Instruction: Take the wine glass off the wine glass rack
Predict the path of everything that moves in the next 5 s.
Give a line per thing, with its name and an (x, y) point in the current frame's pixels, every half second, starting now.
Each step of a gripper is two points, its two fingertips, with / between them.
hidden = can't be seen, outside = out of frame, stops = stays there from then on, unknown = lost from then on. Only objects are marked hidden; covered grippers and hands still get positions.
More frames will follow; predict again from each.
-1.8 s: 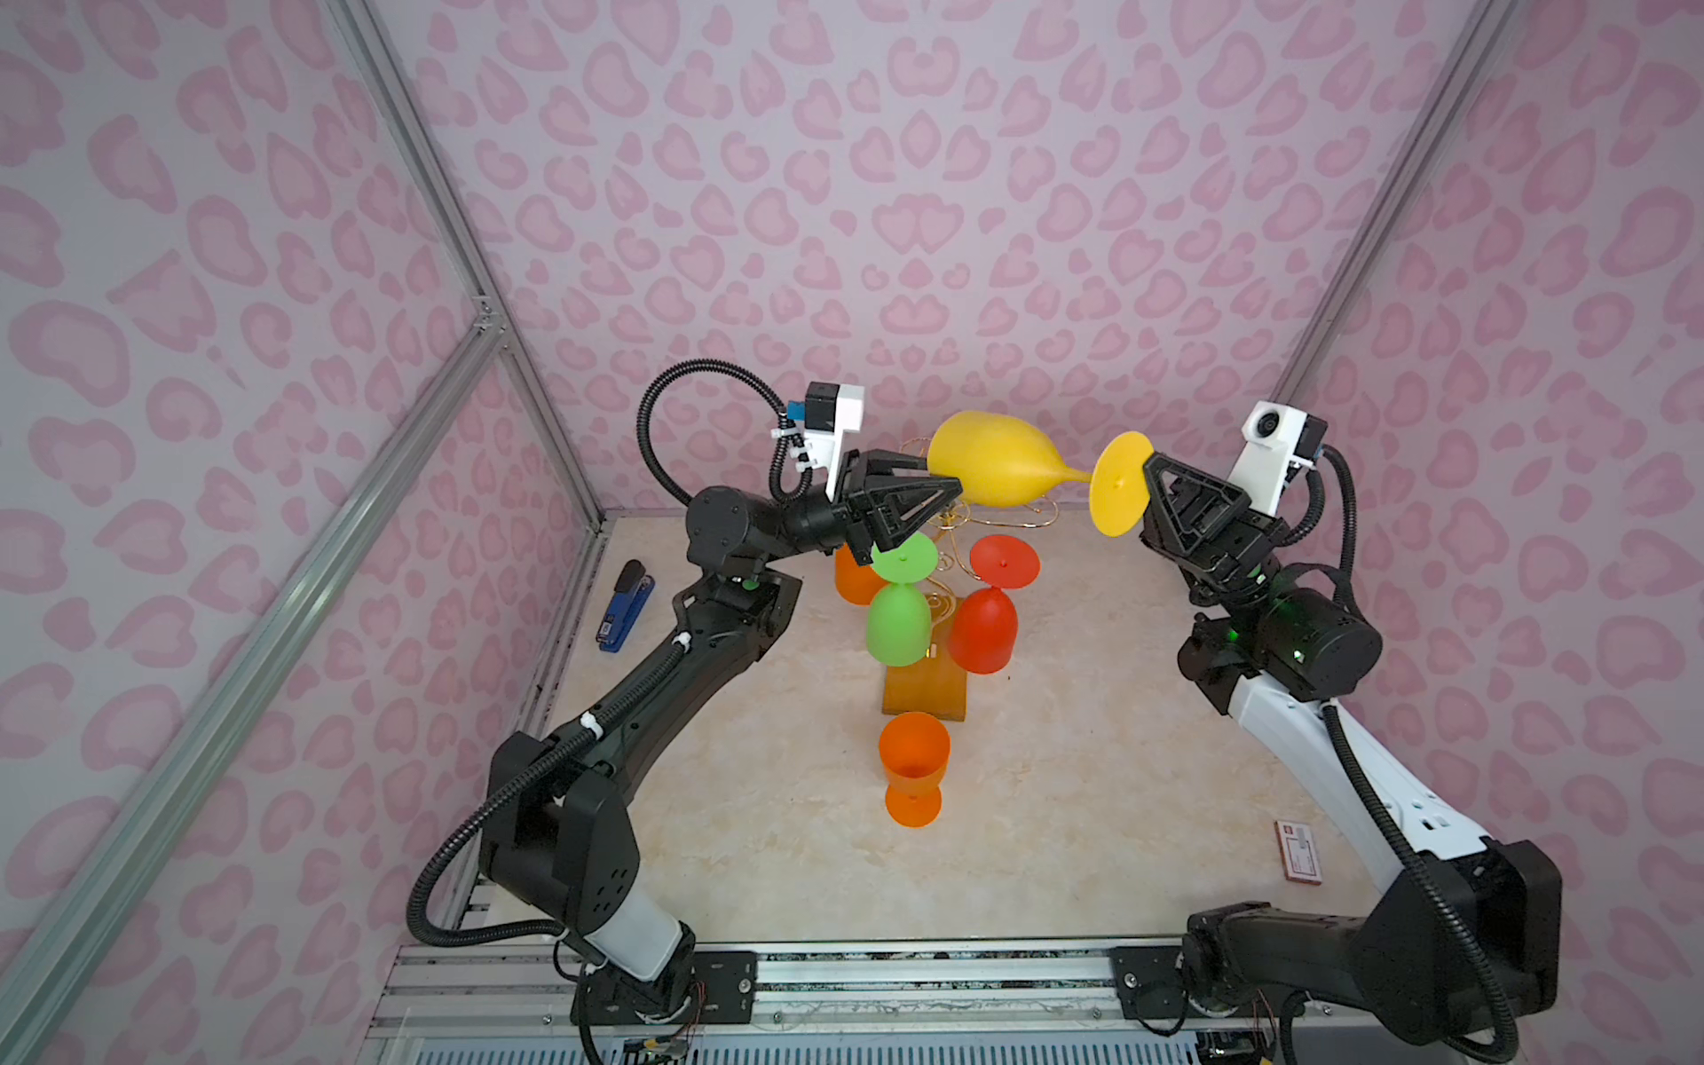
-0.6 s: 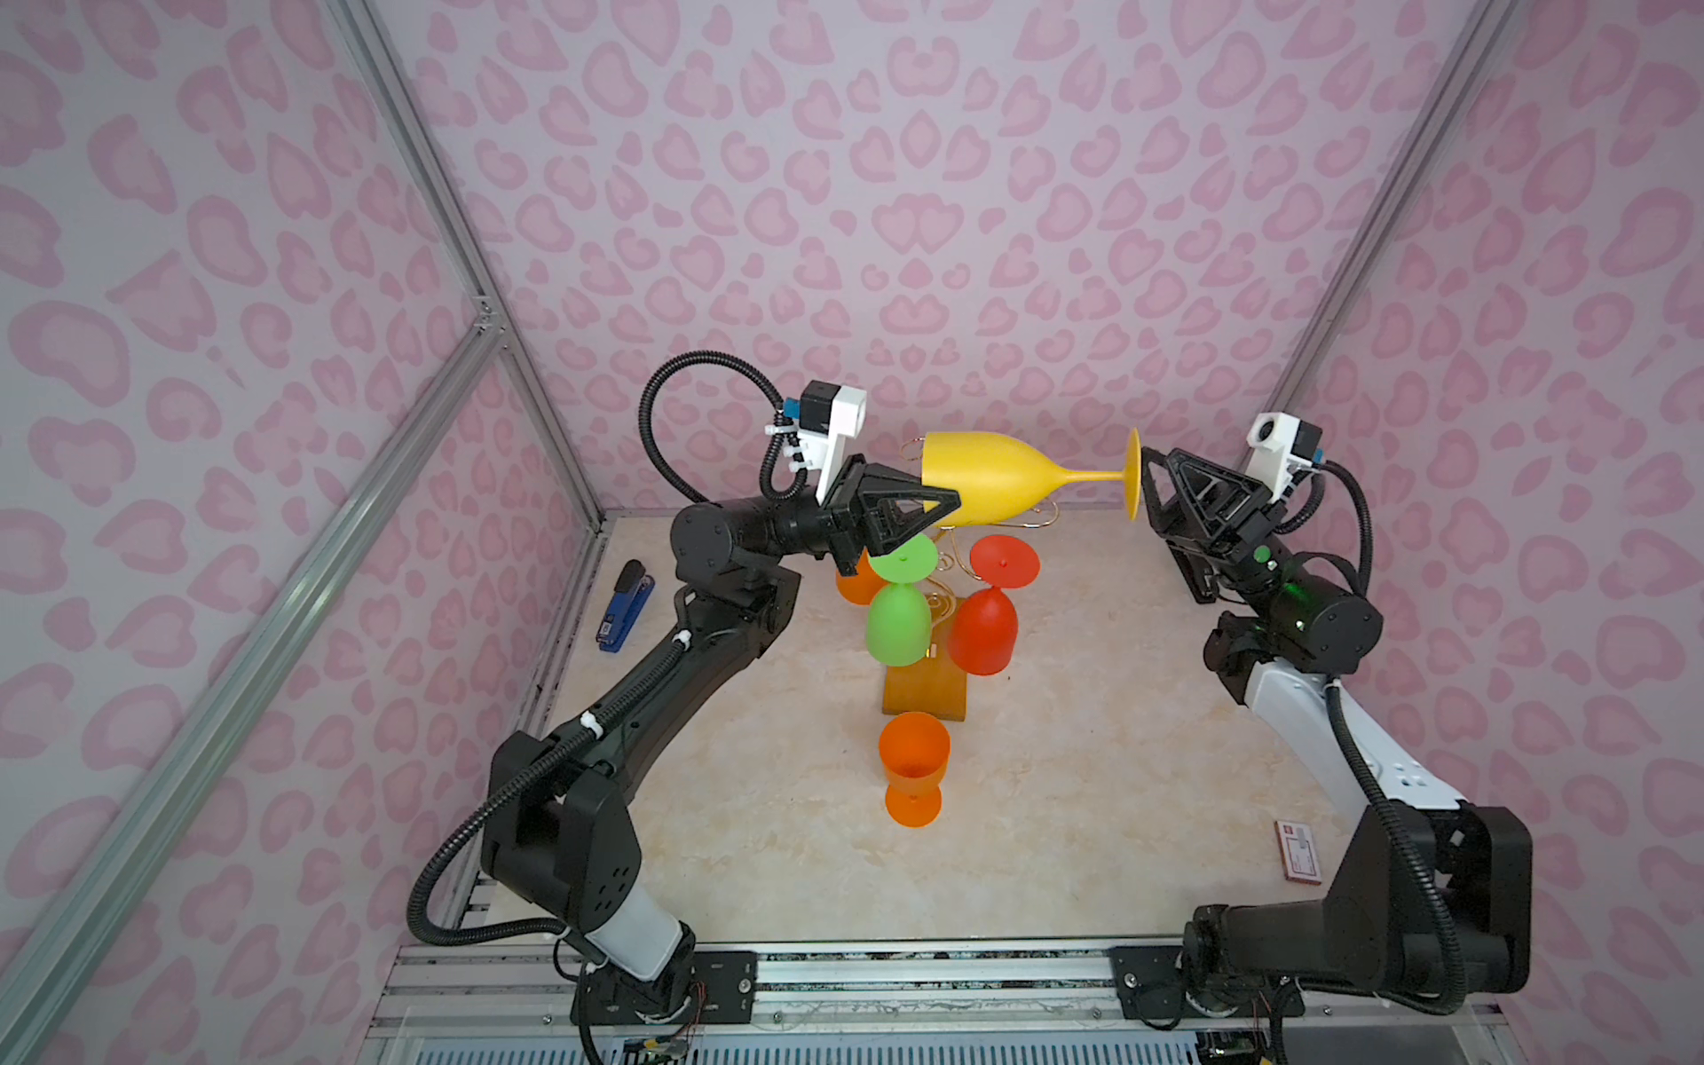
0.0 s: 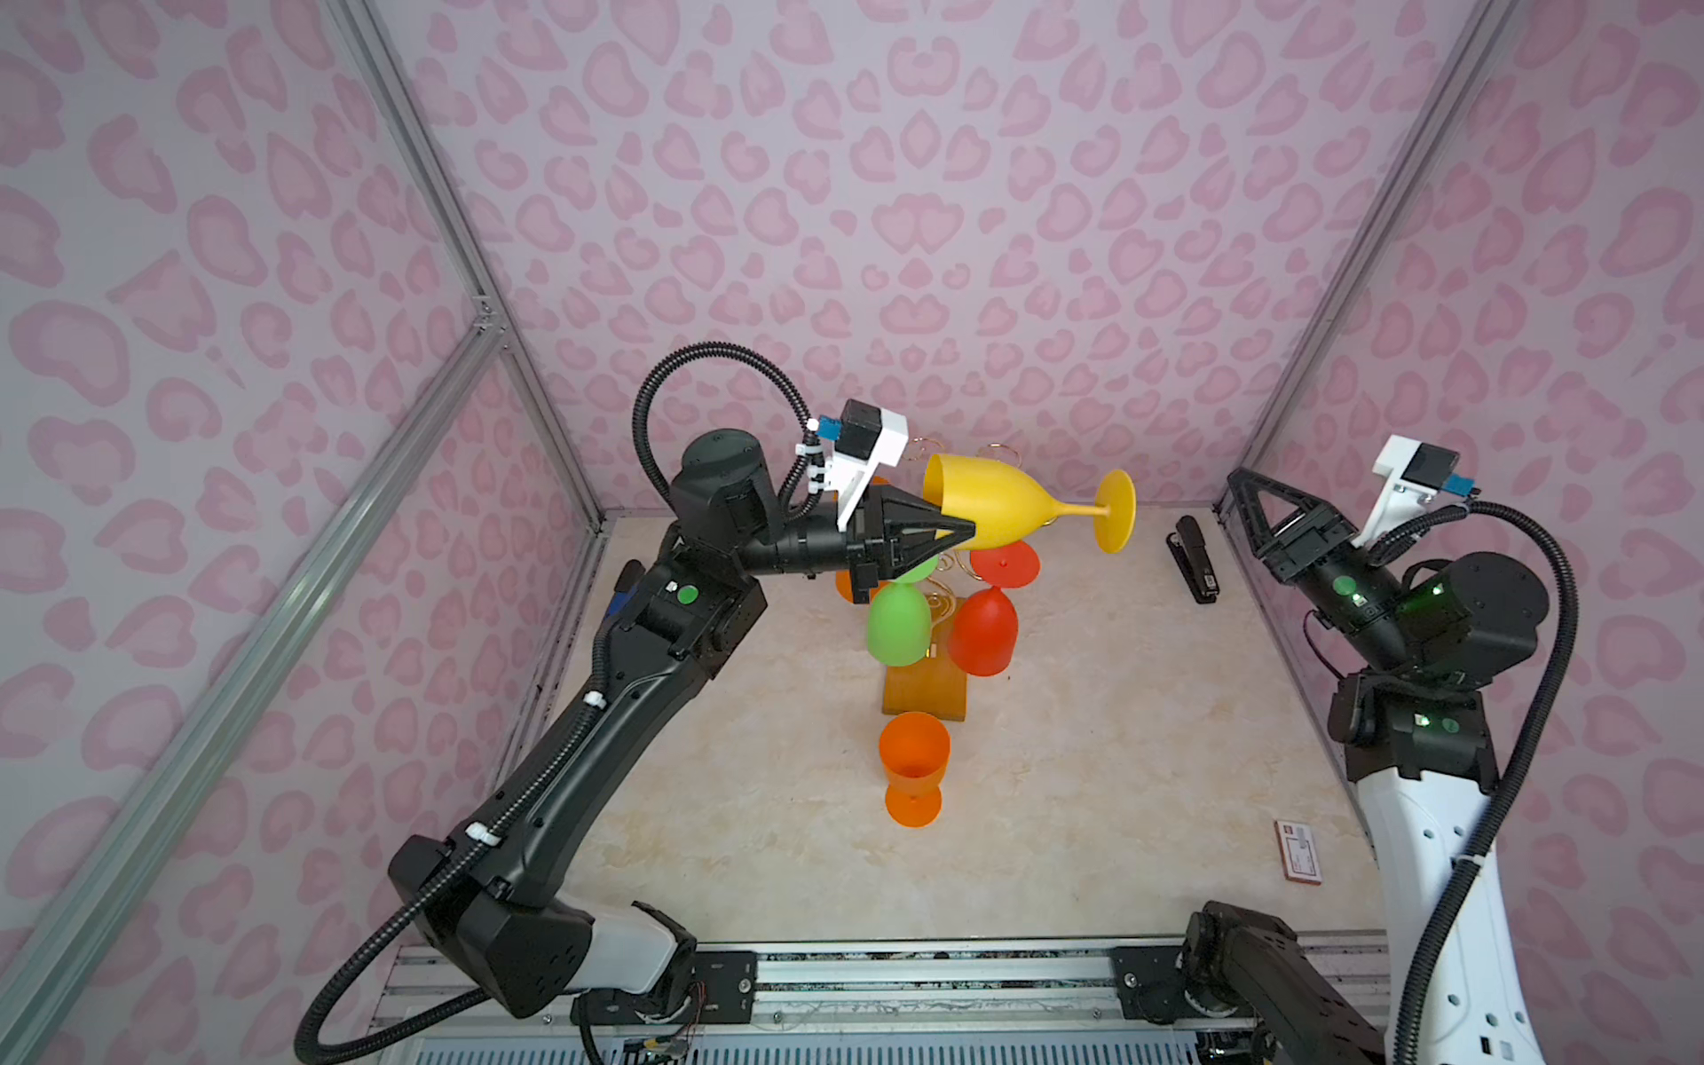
yellow wine glass: (1012, 503) (1000, 636) (1015, 718) hidden (996, 756) stops
robot's left gripper: (974, 528)/(975, 532) (984, 694)/(985, 699) (1007, 741)/(1008, 745) (1033, 773)/(1034, 777) (1023, 785)/(1024, 789) (1013, 780)/(1014, 787) (1013, 746)/(1021, 786) (1009, 693)/(1024, 763) (854, 581)/(913, 656) (686, 534)/(770, 541) (705, 529)/(780, 531)
robot's right gripper: (1233, 474)/(1244, 482) (1231, 550)/(1248, 569) (1245, 560)/(1260, 581) (1241, 567)/(1254, 588) (1237, 569)/(1250, 589) (1237, 568)/(1250, 588) (1237, 568)/(1249, 588) (1237, 566)/(1249, 586) (1181, 541)/(1186, 557) (1054, 545)/(1064, 555) (1022, 557)/(1032, 567)

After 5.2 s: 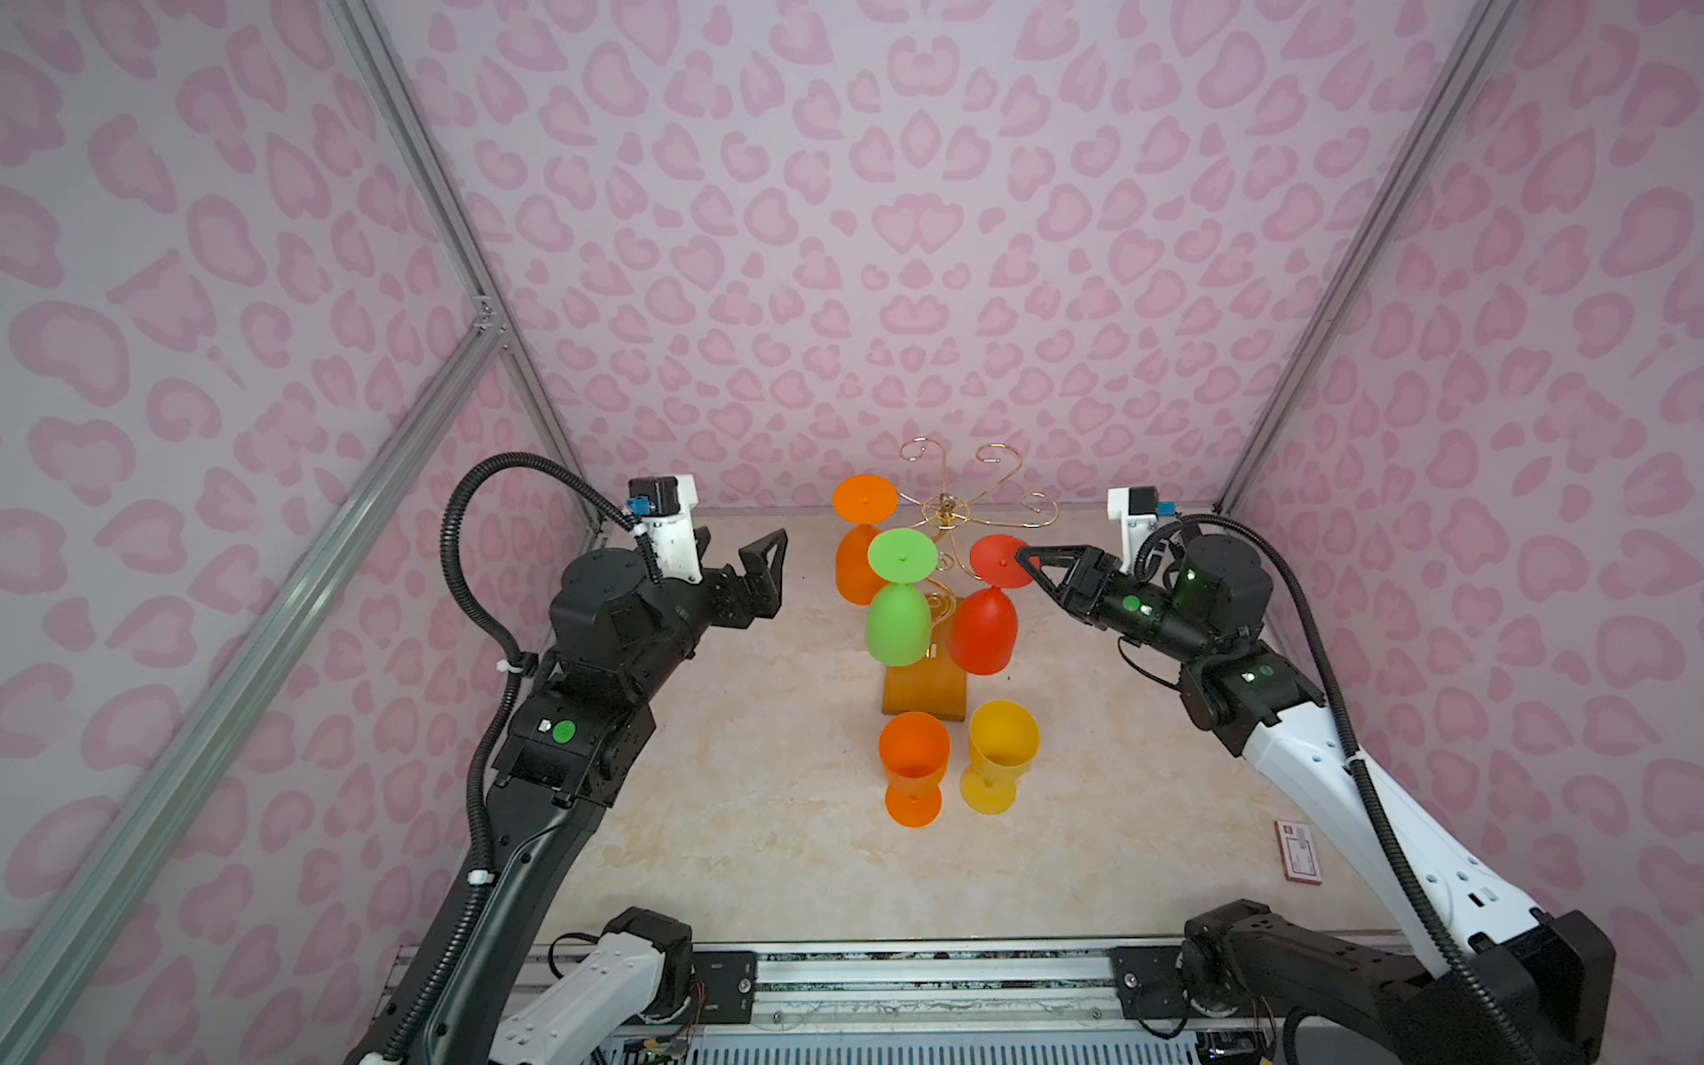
red wine glass: (988, 612) (991, 607) (998, 588) (996, 586) (984, 593) (969, 596) (969, 585) (991, 572) (1066, 561) (1126, 517) (1089, 475)
robot's left gripper: (709, 531)/(783, 534) (709, 531)/(782, 535) (711, 532)/(783, 536) (711, 534)/(783, 538) (711, 534)/(783, 539) (712, 537)/(783, 542) (713, 542)/(784, 546) (716, 544)/(786, 549) (721, 544)/(790, 551) (804, 517)/(850, 544) (921, 504)/(928, 556)
robot's right gripper: (1018, 553)/(1028, 561) (1018, 550)/(1021, 553) (1021, 544)/(1021, 544) (1030, 538)/(1030, 538) (1024, 541)/(1024, 541) (1001, 543)/(1001, 543) (1000, 529)/(1000, 529) (1016, 518)/(1016, 518) (1095, 526)/(1095, 526) (1236, 482)/(1236, 482) (1184, 469)/(1184, 469)

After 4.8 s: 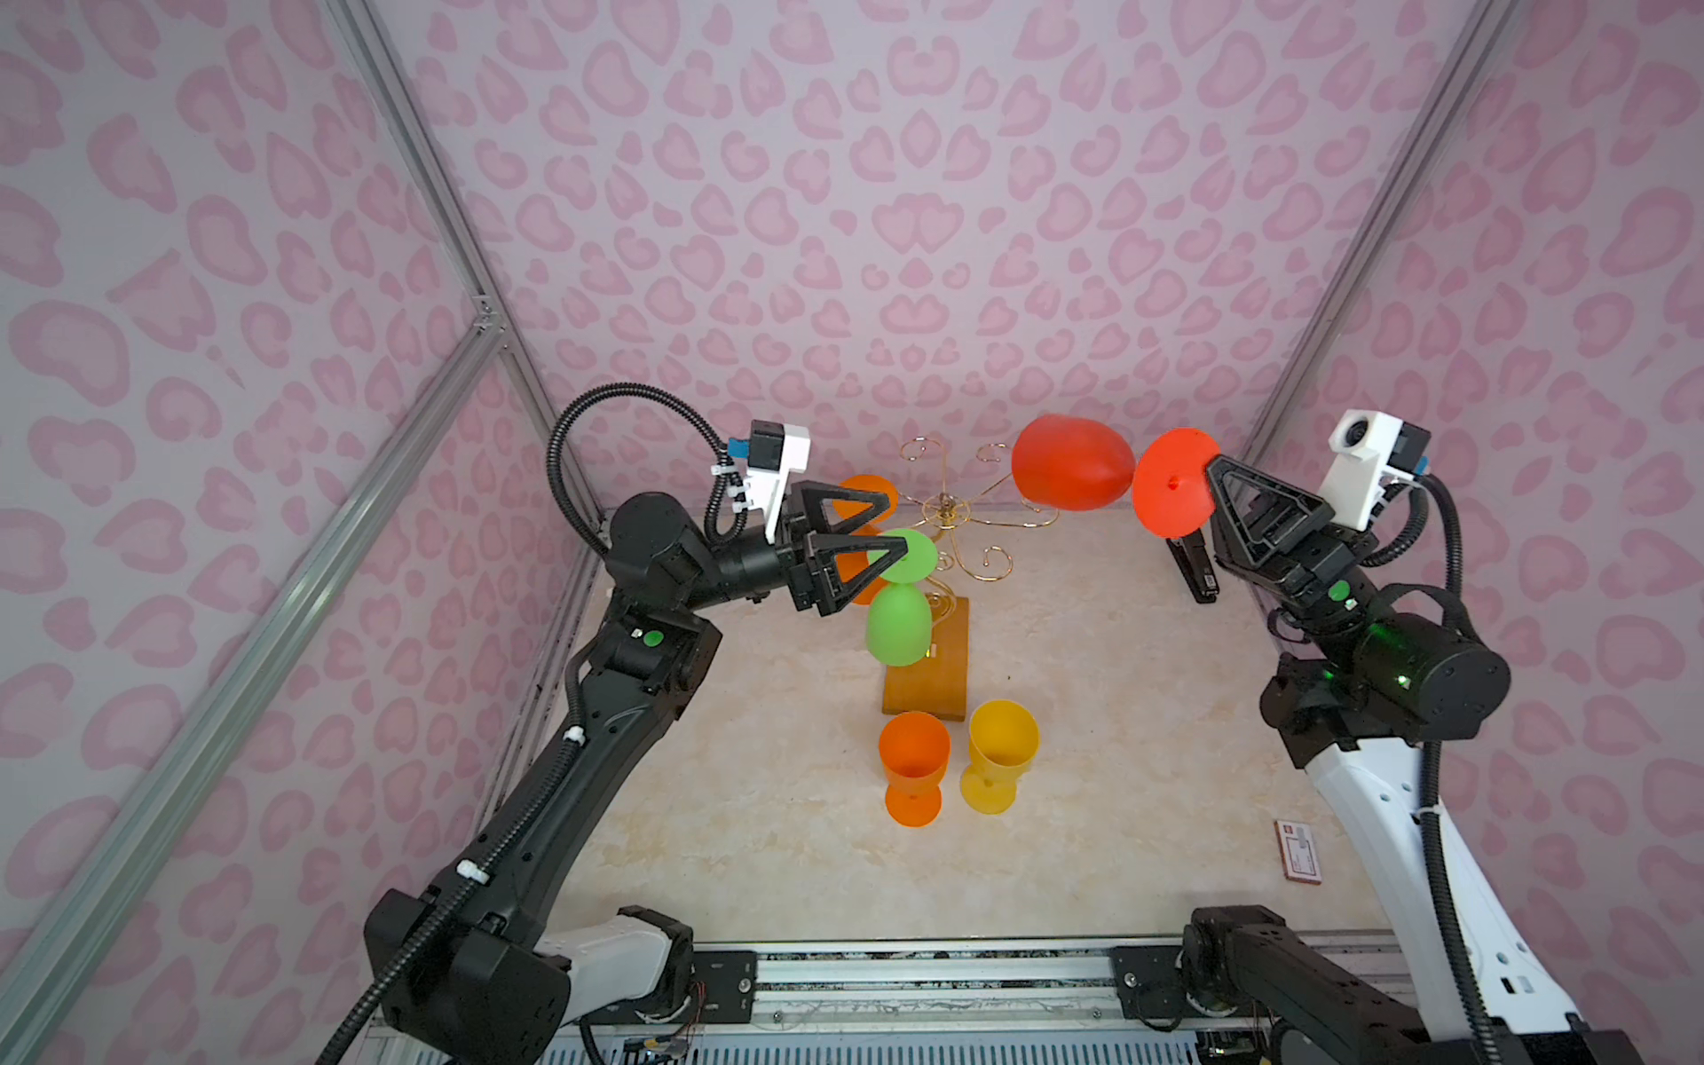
red wine glass: (1105, 469) (1065, 483) (1029, 496) (1012, 500) (999, 508) (990, 571) (1018, 645) (1036, 661) (960, 666) (887, 674) hidden
robot's left gripper: (889, 502)/(905, 546) (942, 497)/(946, 548) (967, 501)/(965, 540) (960, 535)/(960, 538) (950, 541)/(949, 545) (964, 609)/(964, 613) (983, 692)/(985, 696) (1045, 692)/(1046, 696) (951, 687)/(953, 691) (827, 715)/(829, 720) (814, 770)/(816, 774)
robot's right gripper: (1208, 463)/(1208, 463) (1179, 481)/(1179, 481) (1151, 496)/(1150, 496) (1143, 474)/(1143, 474) (1174, 489)/(1152, 487) (1237, 557)/(1256, 575) (1252, 591)/(1269, 613) (1281, 608)/(1296, 633) (1276, 612)/(1291, 637) stops

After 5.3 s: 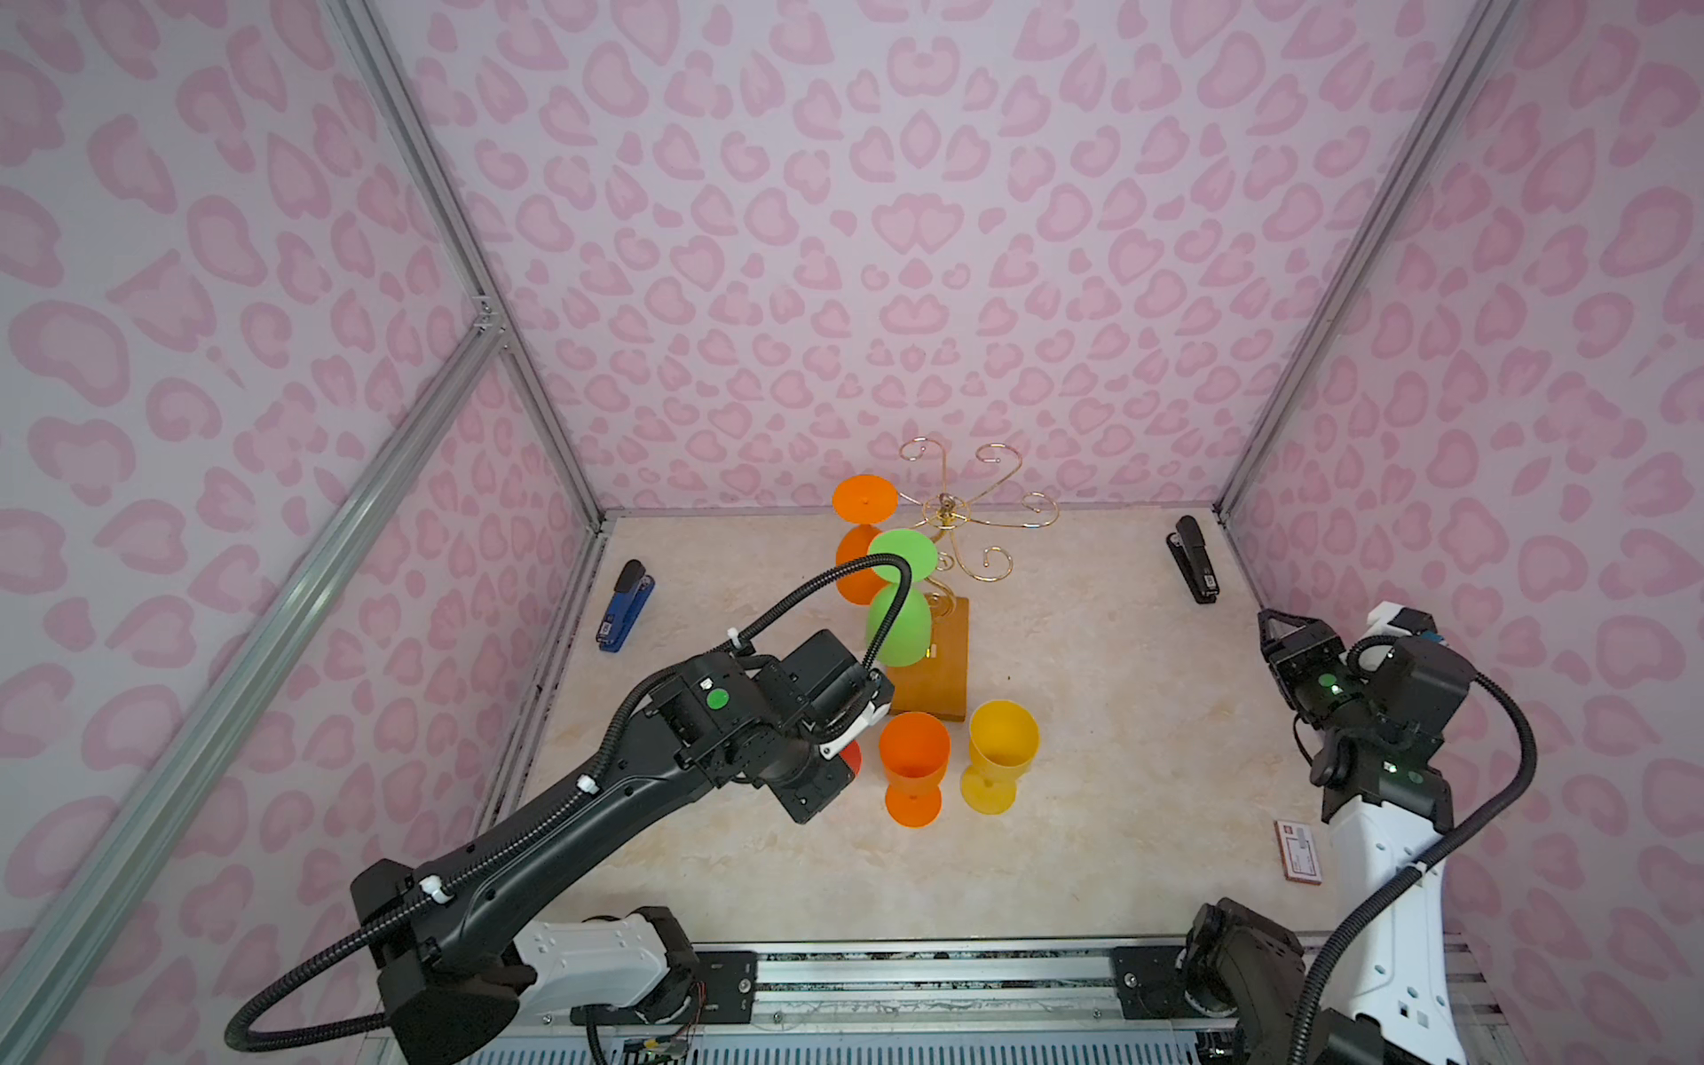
robot's left gripper: (820, 776)/(823, 778) (844, 774)/(846, 776) (836, 760)/(839, 762) (825, 759)/(840, 774) (814, 706)/(855, 745) (752, 667)/(808, 709) (749, 567)/(809, 573) (835, 554)/(852, 534) (851, 564)/(865, 539) (862, 559)/(875, 536) (867, 555)/(878, 535)
robot's right gripper: (1264, 612)/(1275, 637) (1262, 611)/(1273, 636) (1261, 612)/(1272, 636) (1261, 612)/(1272, 636) (1260, 612)/(1271, 636) (1227, 592)/(1238, 614) (1071, 543)/(1087, 552) (1085, 545)/(1107, 551) (1113, 547)/(1135, 555) (1121, 552)/(1143, 560) (1127, 556)/(1148, 565)

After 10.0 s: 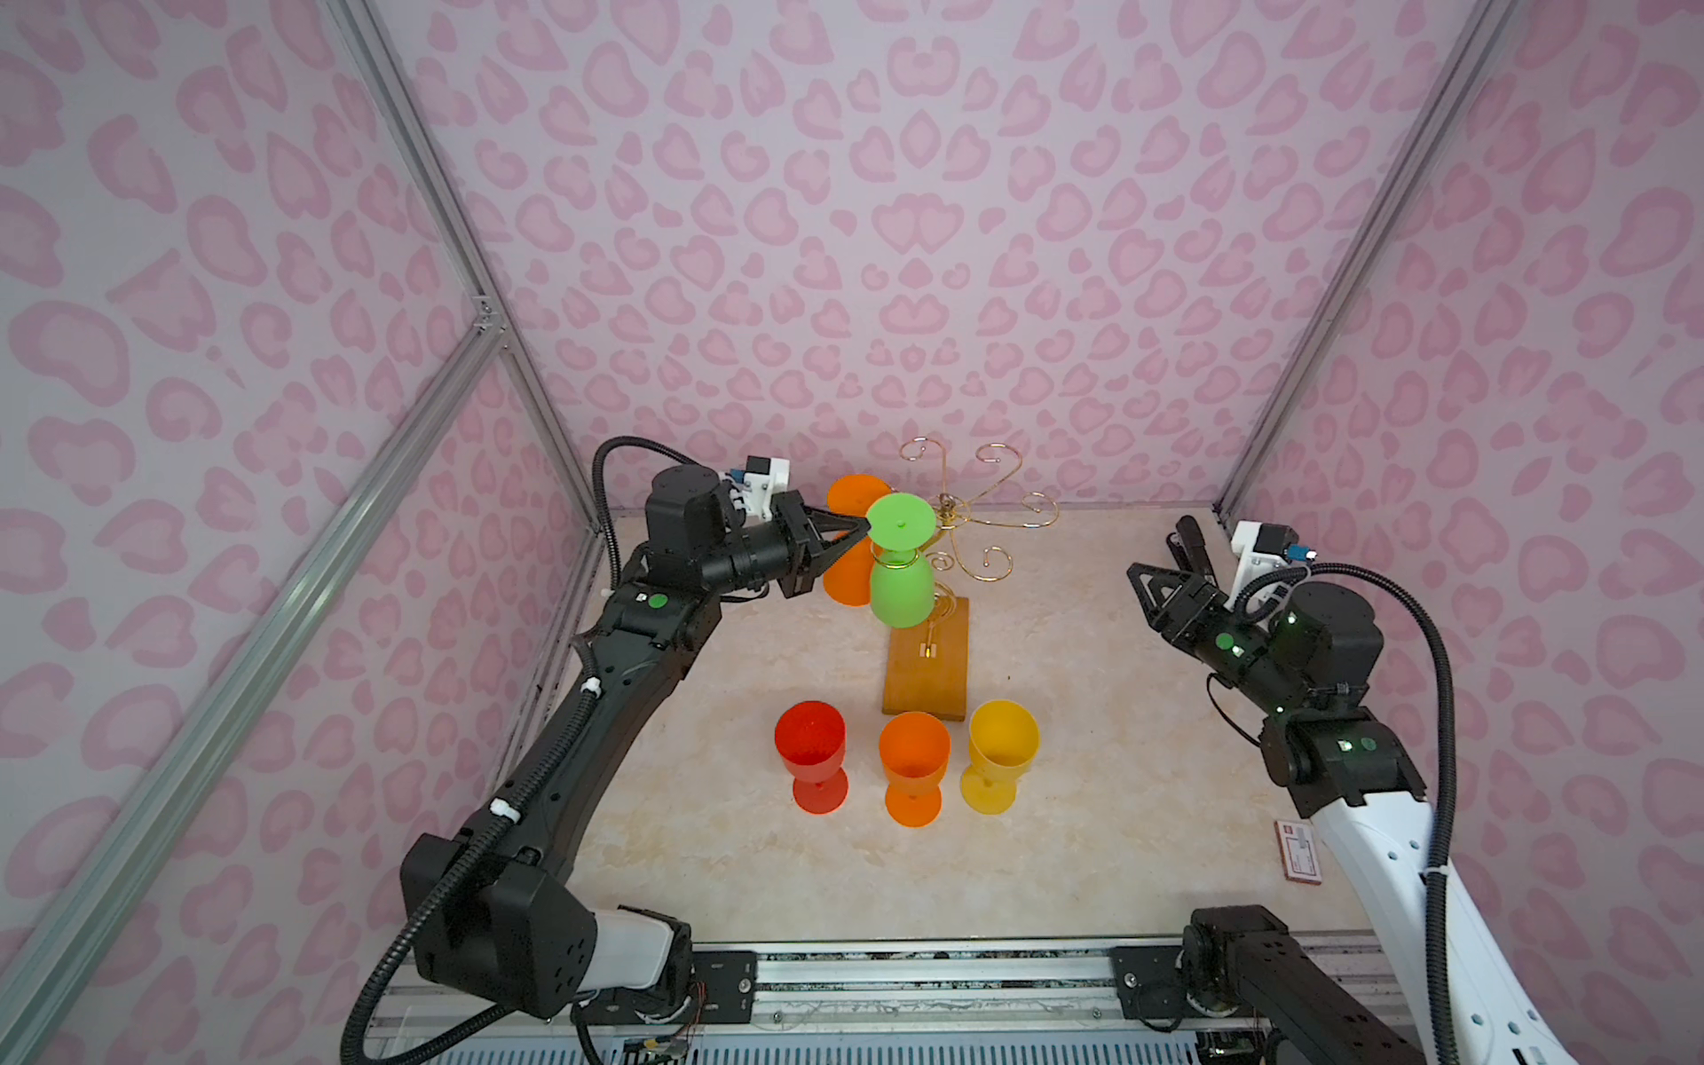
green wine glass: (903, 567) (916, 564) (918, 589) (912, 592) (923, 555) (934, 519) (961, 498) (980, 495) (990, 502) (1048, 483) (1171, 432)
robot's left gripper: (867, 526)/(868, 524) (880, 533)/(881, 531) (884, 553)/(884, 551) (866, 565)/(866, 563) (844, 549)/(844, 547) (857, 507)/(857, 506) (875, 487)/(874, 486) (890, 485)/(888, 484) (901, 482)/(900, 480) (900, 473)/(896, 469) (913, 523)/(894, 508)
robot's right gripper: (1131, 568)/(1148, 579) (1136, 568)/(1152, 579) (1137, 567)/(1153, 579) (1134, 566)/(1148, 578) (1087, 552)/(1097, 560) (1064, 539)/(1053, 533) (1073, 539)/(1046, 525) (1060, 539)/(1029, 524) (1046, 536)/(1025, 525) (1058, 538)/(1058, 538) (1159, 484)/(1159, 484)

